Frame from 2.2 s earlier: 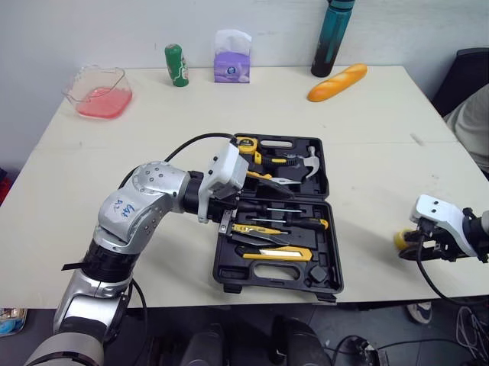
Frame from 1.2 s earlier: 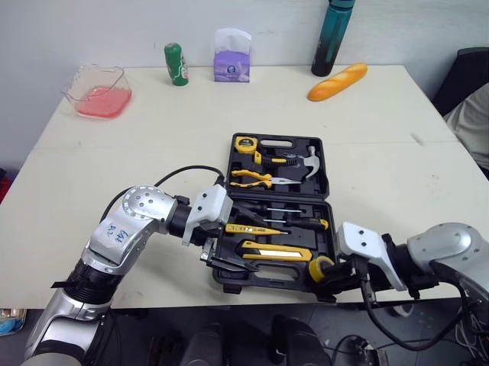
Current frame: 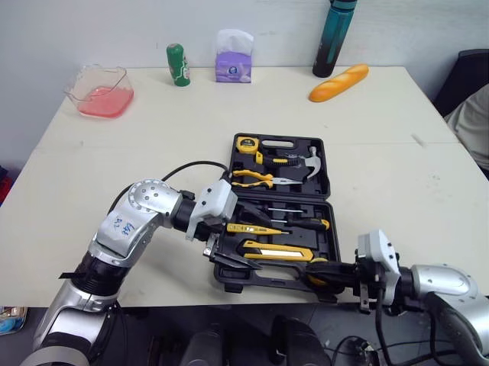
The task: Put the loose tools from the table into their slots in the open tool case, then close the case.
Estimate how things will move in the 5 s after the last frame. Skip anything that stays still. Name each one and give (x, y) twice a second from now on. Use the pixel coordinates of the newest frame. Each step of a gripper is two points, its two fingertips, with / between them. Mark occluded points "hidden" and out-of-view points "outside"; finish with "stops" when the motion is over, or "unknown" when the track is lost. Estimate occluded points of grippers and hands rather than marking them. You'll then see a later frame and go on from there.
yellow tape roll: (320, 272) (320, 273) (321, 273) (322, 271) (323, 268) (323, 268) (322, 268) (322, 267) (325, 260) (329, 249) hidden
black plastic tool case: (279, 217) (279, 218) (279, 218) (279, 217) (279, 214) (279, 214) (277, 214) (277, 213) (280, 204) (280, 194) (265, 213)
left gripper: (274, 225)/(262, 268) (274, 222)/(263, 265) (242, 209)/(238, 236) (215, 197)/(216, 206) (228, 196)/(226, 201) (225, 185)/(224, 190) (226, 172)/(226, 175) (234, 176)/(234, 180) (236, 170)/(236, 174) (230, 167)/(231, 174) (185, 198)/(190, 215)
right gripper: (307, 266)/(306, 273) (308, 267)/(307, 274) (332, 236)/(331, 241) (347, 202)/(346, 206) (322, 195)/(322, 200) (321, 185)/(321, 189) (314, 171)/(314, 175) (309, 173)/(309, 177) (313, 168)/(313, 172) (321, 166)/(320, 173) (340, 200)/(337, 216)

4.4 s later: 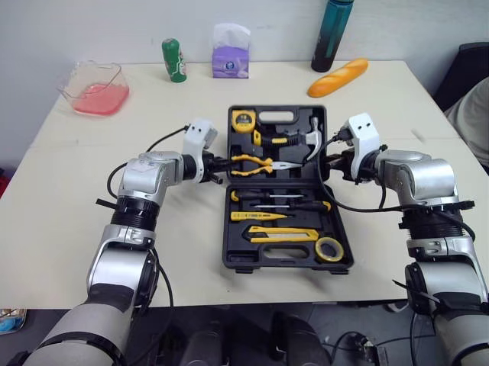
black plastic tool case: (283, 190) (268, 209) (253, 229) (252, 235) (255, 234) (269, 226) (282, 228) (290, 231) (289, 231) stops
left gripper: (239, 161)/(239, 165) (194, 192)/(198, 207) (148, 223)/(157, 249) (147, 197)/(158, 219) (203, 170)/(206, 177) (219, 181)/(218, 185) (227, 194)/(225, 198) (274, 202)/(273, 205) (338, 206)/(336, 209) (338, 212)/(336, 215) (338, 214)/(335, 217)
right gripper: (317, 159)/(317, 164) (336, 193)/(334, 207) (355, 227)/(350, 251) (346, 265)/(345, 285) (304, 295)/(304, 303) (311, 269)/(311, 273) (335, 256)/(334, 260) (352, 243)/(351, 247) (353, 226)/(352, 229) (348, 221)/(347, 225) (345, 217)/(344, 220)

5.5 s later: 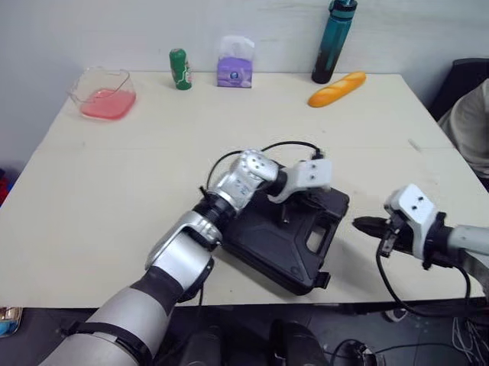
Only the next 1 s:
left gripper: (328, 207)/(325, 210) (293, 255)/(290, 259) (308, 260)/(304, 264)
right gripper: (353, 221)/(352, 224) (338, 284)/(337, 288) (322, 278)/(321, 282)

